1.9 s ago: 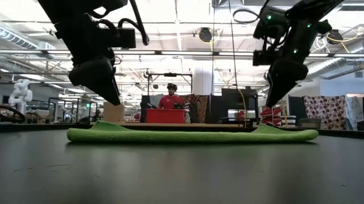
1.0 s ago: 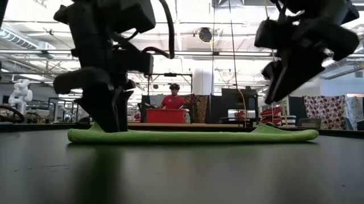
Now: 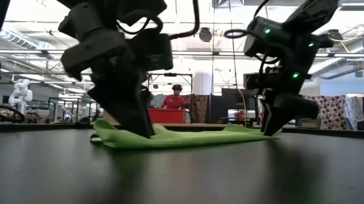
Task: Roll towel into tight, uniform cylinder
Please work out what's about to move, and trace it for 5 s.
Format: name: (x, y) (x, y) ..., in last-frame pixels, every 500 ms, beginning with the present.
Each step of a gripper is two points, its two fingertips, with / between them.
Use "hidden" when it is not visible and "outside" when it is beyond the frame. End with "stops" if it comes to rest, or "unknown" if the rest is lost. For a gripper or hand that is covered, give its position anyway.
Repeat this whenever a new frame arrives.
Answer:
green towel: (185, 138) (191, 137) (193, 137) (193, 137) (193, 137) (194, 138) (194, 138) (195, 139) (195, 139) (200, 138) (218, 137)
left gripper: (148, 138)/(153, 135) (176, 116)/(179, 114) (181, 115)/(185, 112) (172, 126)/(178, 123) (163, 138)/(172, 133) (164, 144)/(173, 139) (172, 148)/(181, 141) (178, 150)/(185, 142) (178, 151)/(184, 141) (175, 137)/(183, 132) (143, 132)/(165, 127)
right gripper: (268, 136)/(263, 132) (241, 112)/(238, 110) (228, 96)/(225, 94) (223, 86)/(220, 83) (218, 76)/(215, 72) (220, 94)/(214, 87) (227, 131)/(217, 119) (232, 153)/(221, 139) (233, 153)/(226, 142) (246, 144)/(240, 135) (269, 130)/(262, 122)

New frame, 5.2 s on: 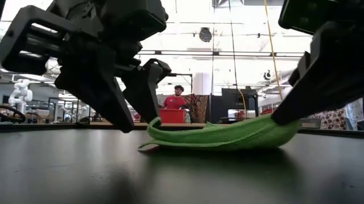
green towel: (226, 136) (232, 138) (234, 139) (237, 137) (244, 133) (233, 135) (238, 134) (241, 135) (235, 136) (226, 142) (216, 143)
left gripper: (128, 132)/(156, 126) (138, 143)/(164, 132) (148, 151)/(170, 137) (161, 145)/(165, 136) (171, 137)/(174, 130) (160, 144)/(162, 138) (167, 144)/(166, 137) (171, 143)/(170, 137) (162, 143)/(162, 137) (148, 141)/(149, 136) (135, 148)/(137, 141)
right gripper: (278, 124)/(272, 117) (284, 129)/(277, 122) (287, 132)/(281, 125) (306, 135)/(300, 129) (322, 112)/(316, 107) (333, 85)/(328, 80) (322, 103)/(299, 90) (309, 128)/(276, 110) (292, 139)/(280, 121) (295, 152)/(289, 139) (284, 154)/(281, 143)

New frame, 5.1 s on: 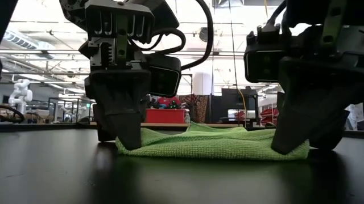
green towel: (213, 143) (218, 142) (222, 140) (224, 139) (225, 139) (225, 139) (225, 139) (224, 139) (217, 144) (206, 141) (229, 143)
left gripper: (133, 150)/(135, 142) (133, 150)/(136, 142) (134, 150)/(136, 142) (135, 149)/(136, 142) (138, 148)/(139, 142) (139, 148)/(140, 141) (139, 147)/(140, 141) (139, 146)/(140, 141) (139, 146)/(140, 141) (138, 146)/(139, 140) (130, 98)/(143, 109)
right gripper: (281, 153)/(278, 143) (316, 132)/(309, 123) (350, 111)/(339, 103) (356, 96)/(318, 88) (359, 112)/(303, 103) (357, 128)/(302, 117) (345, 131)/(291, 118) (333, 134)/(280, 120) (318, 168)/(270, 149) (263, 156)/(251, 139) (297, 161)/(283, 143)

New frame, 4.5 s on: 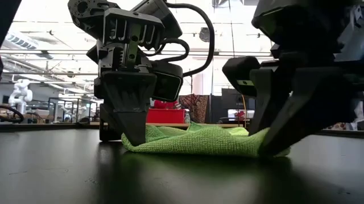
green towel: (206, 141) (229, 143) (251, 144) (249, 142) (244, 139) (248, 139) (249, 139) (244, 141) (244, 125) (250, 136) (256, 141)
left gripper: (138, 146)/(139, 140) (130, 98)/(143, 109) (122, 50)/(147, 78) (118, 76)/(160, 85) (121, 120)/(175, 105) (144, 153)/(183, 132) (158, 153)/(181, 138) (149, 150)/(160, 136) (145, 117)/(155, 108) (154, 125)/(160, 118) (151, 132)/(154, 125)
right gripper: (263, 156)/(251, 139) (297, 161)/(283, 143) (331, 166)/(315, 147) (317, 161)/(305, 144) (296, 156)/(288, 140) (296, 154)/(288, 139) (295, 153)/(286, 138) (299, 151)/(289, 136) (329, 124)/(311, 110) (343, 137)/(325, 123) (355, 127)/(314, 118)

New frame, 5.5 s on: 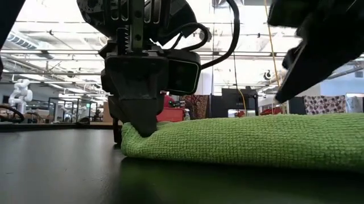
green towel: (256, 142) (251, 141) (244, 138) (236, 135) (234, 135) (232, 135) (231, 135) (231, 136) (230, 137) (229, 138) (235, 138)
left gripper: (146, 136)/(150, 129) (156, 136)/(158, 129) (170, 134)/(169, 129) (182, 132)/(180, 127) (181, 132)/(179, 128) (180, 133)/(178, 128) (180, 132)/(178, 128) (180, 131)/(179, 127) (180, 132)/(178, 127) (177, 131)/(176, 126) (184, 100)/(188, 99)
right gripper: (280, 103)/(276, 98) (276, 123)/(269, 119) (263, 134)/(256, 132) (245, 127)/(240, 124) (248, 101)/(245, 98) (279, 87)/(266, 82) (300, 118)/(274, 107) (290, 144)/(268, 128) (289, 149)/(274, 133) (286, 150)/(283, 137) (296, 152)/(293, 138)

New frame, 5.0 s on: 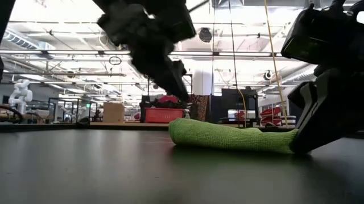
green towel: (235, 138) (240, 138) (240, 140) (243, 139) (239, 134) (230, 134) (229, 135) (227, 137) stops
left gripper: (184, 100)/(188, 99) (167, 118)/(183, 110) (172, 148)/(188, 132) (180, 147)/(186, 134) (173, 139)/(179, 127) (166, 126)/(172, 118) (174, 130)/(176, 123) (172, 131)/(173, 125) (169, 133)/(171, 126) (163, 126)/(169, 121) (158, 120)/(169, 115)
right gripper: (296, 152)/(293, 138) (303, 154)/(298, 139) (299, 155)/(295, 139) (296, 154)/(292, 139) (307, 139)/(300, 126) (336, 91)/(308, 106) (319, 92)/(287, 92) (307, 117)/(280, 110) (294, 142)/(272, 128) (293, 152)/(279, 136) (296, 152)/(288, 137)

